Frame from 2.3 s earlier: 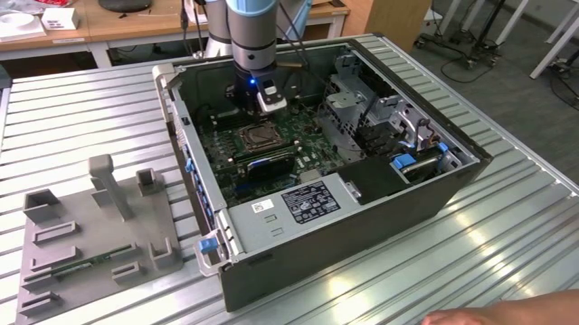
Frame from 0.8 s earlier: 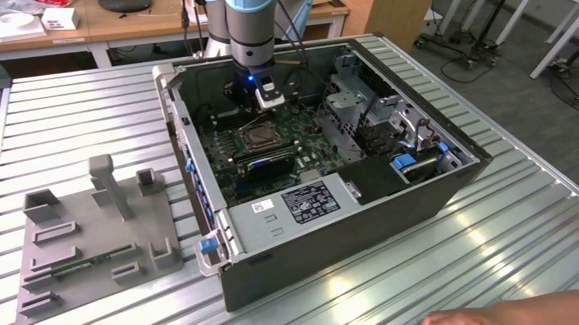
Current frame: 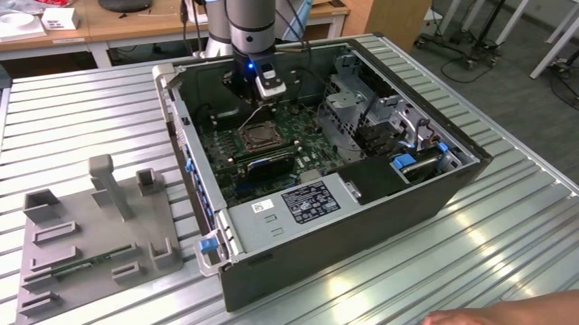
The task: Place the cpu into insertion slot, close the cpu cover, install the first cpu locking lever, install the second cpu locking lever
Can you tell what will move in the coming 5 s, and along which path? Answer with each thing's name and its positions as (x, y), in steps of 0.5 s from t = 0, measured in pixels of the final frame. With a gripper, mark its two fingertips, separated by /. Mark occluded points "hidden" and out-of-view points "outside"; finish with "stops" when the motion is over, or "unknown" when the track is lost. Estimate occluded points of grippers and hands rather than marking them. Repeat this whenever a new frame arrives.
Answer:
gripper: (258, 112)/(258, 112) (257, 107)/(257, 107) (256, 104)/(256, 104) (256, 100)/(256, 100) (255, 98)/(254, 98) (253, 101)/(252, 101) (252, 104)/(252, 104) (251, 107)/(251, 107) stops

